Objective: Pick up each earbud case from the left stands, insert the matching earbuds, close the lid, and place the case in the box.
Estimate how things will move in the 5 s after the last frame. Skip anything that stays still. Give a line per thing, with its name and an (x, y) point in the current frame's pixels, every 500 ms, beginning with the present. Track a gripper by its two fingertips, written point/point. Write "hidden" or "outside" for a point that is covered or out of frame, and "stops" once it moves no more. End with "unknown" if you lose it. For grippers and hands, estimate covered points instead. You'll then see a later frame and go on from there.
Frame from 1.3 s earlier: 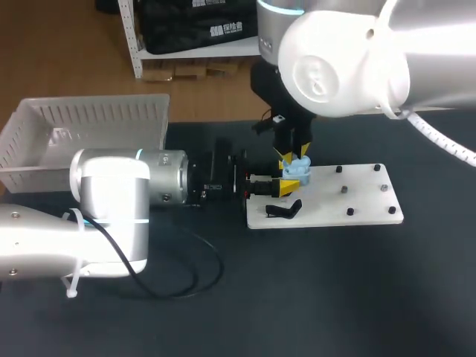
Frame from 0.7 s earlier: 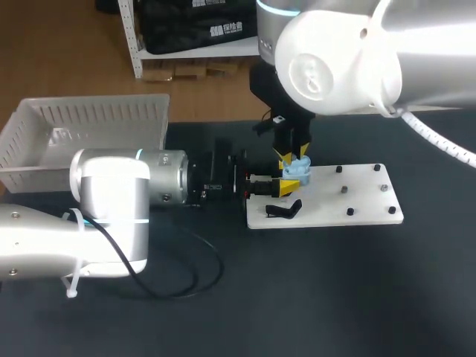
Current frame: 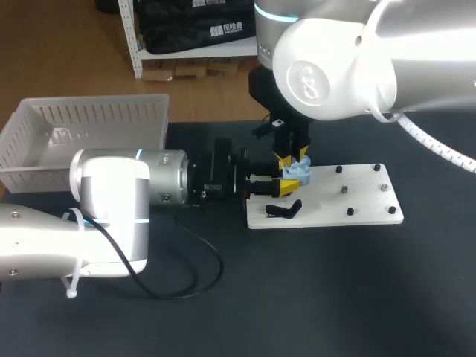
light blue earbud case: (296, 171) (296, 171) (296, 171) (296, 171) (296, 171) (295, 171) (296, 171) (296, 171) (296, 171) (274, 159) (251, 147)
robot's right gripper: (290, 164)/(297, 160) (290, 166)/(297, 162) (290, 167)/(297, 163) (290, 167)/(296, 164) (290, 170)/(296, 166) (283, 172)/(301, 162) (287, 139)/(330, 131) (303, 144)/(348, 145) (306, 162)/(352, 162) (304, 170)/(350, 170) (316, 140)/(363, 144)

